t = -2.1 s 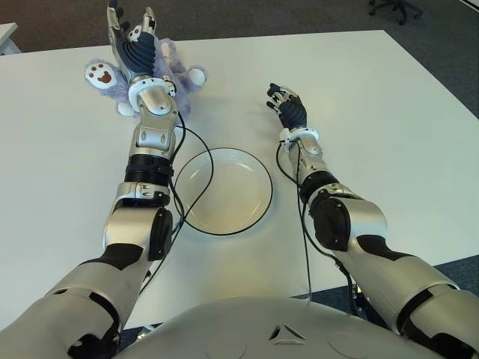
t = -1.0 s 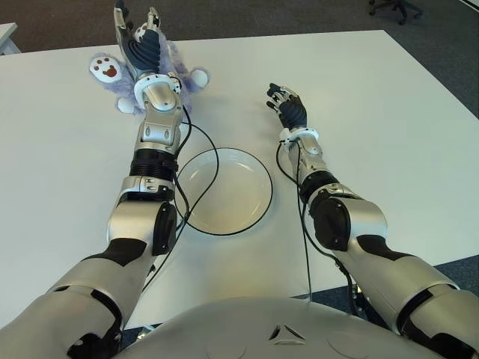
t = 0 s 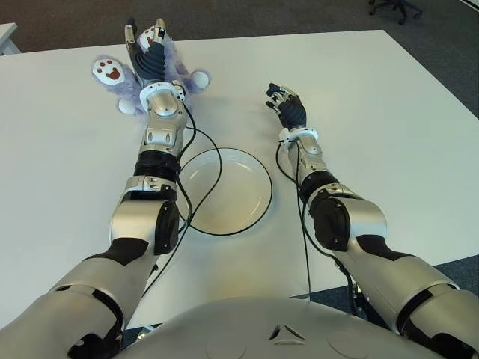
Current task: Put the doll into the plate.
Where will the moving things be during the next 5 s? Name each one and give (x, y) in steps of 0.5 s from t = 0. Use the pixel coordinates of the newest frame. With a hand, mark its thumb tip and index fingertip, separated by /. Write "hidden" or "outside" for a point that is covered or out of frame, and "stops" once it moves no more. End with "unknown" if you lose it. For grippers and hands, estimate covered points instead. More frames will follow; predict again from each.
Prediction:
left robot hand: (160, 20)/(132, 19) (167, 23)/(141, 22) (172, 24)/(148, 28) (171, 28)/(149, 33) (172, 31)/(152, 32) (172, 35)/(154, 31) (173, 37)/(156, 30) (175, 37)/(159, 30) (176, 38)/(160, 30) stops

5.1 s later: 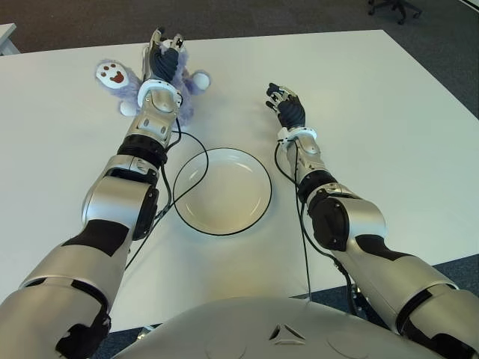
left robot hand: (179, 35)/(162, 28) (182, 37)/(165, 31) (183, 42)/(164, 37) (184, 47)/(163, 42) (185, 50)/(164, 45) (186, 53)/(165, 47) (185, 59)/(168, 52) (181, 62)/(172, 56) (177, 64)/(176, 60) (176, 65)/(178, 62) (176, 66)/(178, 64)

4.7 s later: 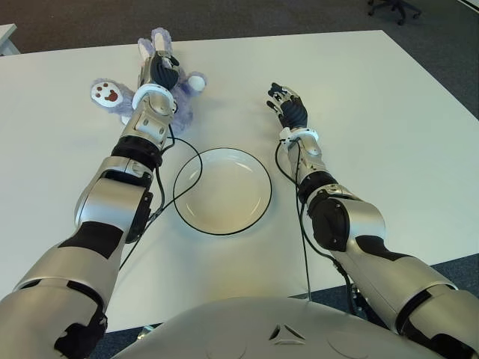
purple plush rabbit doll: (153, 87) (153, 87) (152, 86) (150, 85) (148, 82) (146, 77) (145, 71) (146, 67) (149, 63) (155, 60) (166, 74)
left robot hand: (176, 66)/(178, 63) (176, 67)/(178, 64) (174, 60)/(177, 59) (172, 53)/(176, 54) (169, 44)/(174, 47) (165, 30)/(171, 37) (163, 19)/(169, 27) (164, 11)/(171, 19) (170, 4)/(176, 12) (178, 1)/(183, 4) outside

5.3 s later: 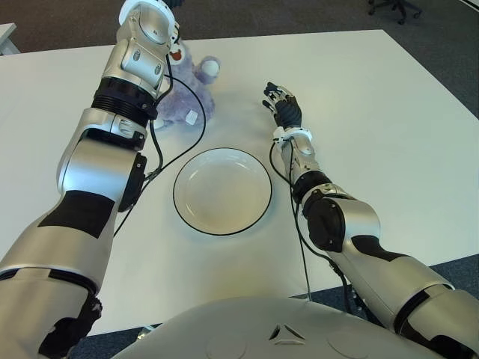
left robot hand: outside outside outside outside outside (187, 1)/(159, 0) (189, 3)/(157, 0) (192, 8)/(155, 0) (194, 22)/(158, 0) (184, 29)/(155, 8) (178, 31)/(149, 13)

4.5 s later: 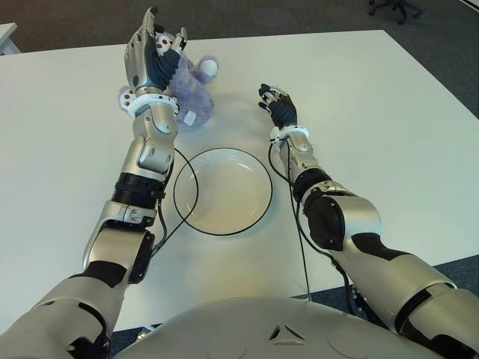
left robot hand: (183, 29)/(155, 8) (178, 31)/(149, 13) (172, 34)/(143, 18) (170, 37)/(141, 22) (178, 43)/(153, 28) (191, 45)/(167, 29) (196, 50)/(171, 38) (195, 42)/(168, 30) (193, 42)/(166, 29) (190, 46)/(169, 32) (191, 49)/(173, 38)

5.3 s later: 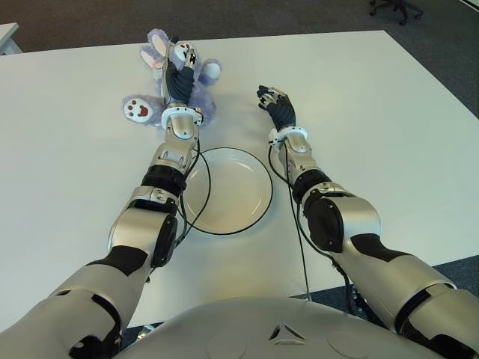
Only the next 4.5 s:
left robot hand: (192, 49)/(176, 38) (193, 52)/(178, 42) (194, 53)/(179, 42) (195, 56)/(181, 43) (195, 64)/(190, 51) (195, 64)/(191, 53) (205, 66)/(192, 51) (203, 66)/(190, 48) (200, 67)/(195, 57) (198, 73)/(197, 64)

